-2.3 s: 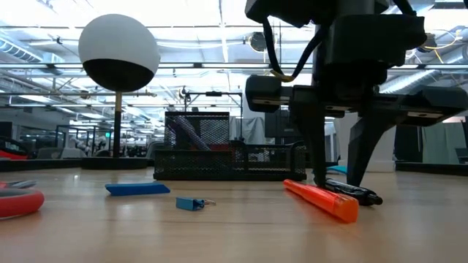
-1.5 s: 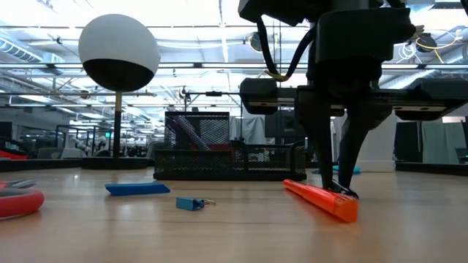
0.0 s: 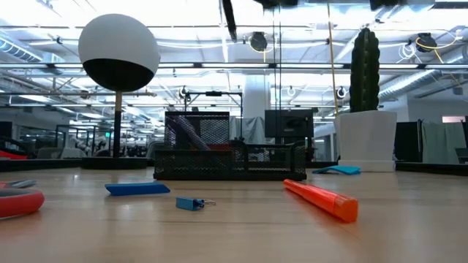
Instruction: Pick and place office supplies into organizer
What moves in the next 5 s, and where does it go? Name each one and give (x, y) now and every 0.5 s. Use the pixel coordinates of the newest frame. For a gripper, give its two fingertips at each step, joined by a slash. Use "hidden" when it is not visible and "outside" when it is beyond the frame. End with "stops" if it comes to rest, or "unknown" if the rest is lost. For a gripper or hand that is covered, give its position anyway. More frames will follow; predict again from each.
black pen: (227, 4) (235, 19) (222, 48) (214, 60) (217, 114) (219, 128) stops
black robot gripper: outside outside (220, 44)/(219, 47) (212, 55)/(211, 58) (211, 56)/(209, 58) (218, 50)/(217, 53) (226, 42)/(227, 47) (246, 61)/(260, 65) (267, 109)/(290, 113) (280, 154)/(304, 158) (288, 168)/(314, 172)

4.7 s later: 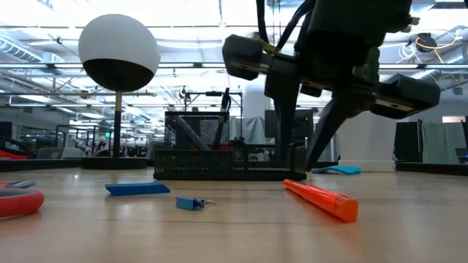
orange highlighter: (323, 199) (323, 199) (323, 199) (323, 199) (323, 199) (323, 199) (323, 199) (323, 199) (324, 200) (318, 200) (269, 156)
black robot gripper: (282, 165)/(307, 170) (291, 169)/(317, 174) (272, 160)/(291, 166) (292, 166)/(311, 168) (296, 164)/(316, 165) (292, 165)/(319, 167) (287, 169)/(321, 172) (283, 179)/(323, 182) (289, 197)/(321, 196) (297, 197)/(315, 196) (264, 157)/(280, 158)

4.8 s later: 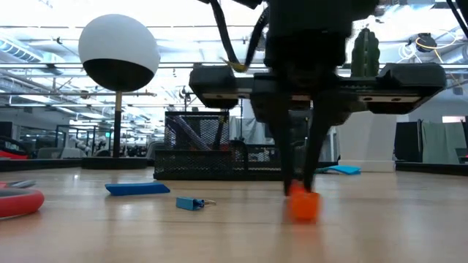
orange highlighter: (301, 201) (205, 65) (214, 38) (217, 33) (214, 52) (213, 58) (212, 65) (210, 79) (210, 85) (204, 117) (201, 137)
black robot gripper: (288, 194)/(307, 194) (217, 83)/(227, 85) (216, 43)/(220, 45) (214, 31)/(214, 33) (212, 51)/(211, 53) (210, 57)/(210, 59) (209, 62)/(209, 65) (208, 64)/(207, 66) (208, 64)/(207, 67) (208, 65)/(207, 67) (208, 60)/(207, 63)

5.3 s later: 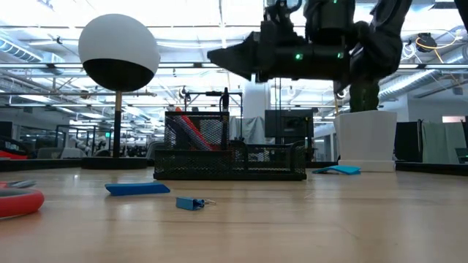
black robot gripper: (208, 53)/(207, 56) (195, 58)/(194, 62) (208, 69)/(211, 75) (211, 66)/(214, 72) (213, 83)/(231, 86) (198, 109)/(229, 112) (178, 135)/(211, 139) (158, 161)/(190, 170) (162, 178)/(197, 186) (155, 193)/(189, 204) (159, 201)/(193, 211)

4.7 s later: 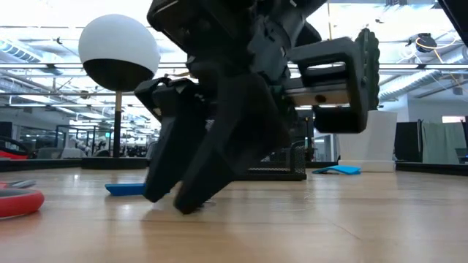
blue binder clip: (194, 204) (192, 203) (192, 203) (189, 201) (190, 178) (187, 162) hidden hidden hidden hidden hidden
black robot gripper: (150, 199)/(184, 211) (165, 202)/(200, 211) (170, 201)/(195, 209) (171, 198)/(192, 207) (177, 176)/(191, 182) (178, 160)/(186, 164) (179, 151)/(185, 155) (184, 144)/(188, 148) (188, 137)/(191, 140) (202, 137)/(205, 140) (213, 125)/(217, 129)

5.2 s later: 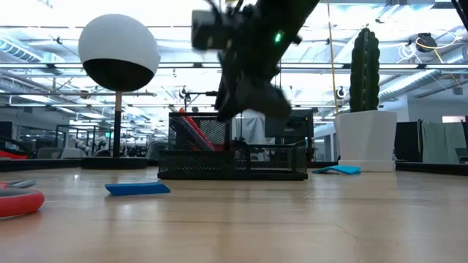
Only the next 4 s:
black robot gripper: (216, 118)/(220, 121) (281, 109)/(284, 113) (296, 124)/(299, 128) (311, 140)/(315, 143) (326, 155)/(331, 159) (323, 161)/(326, 165) (317, 165)/(321, 169) (313, 166)/(317, 170) (317, 150)/(320, 153)

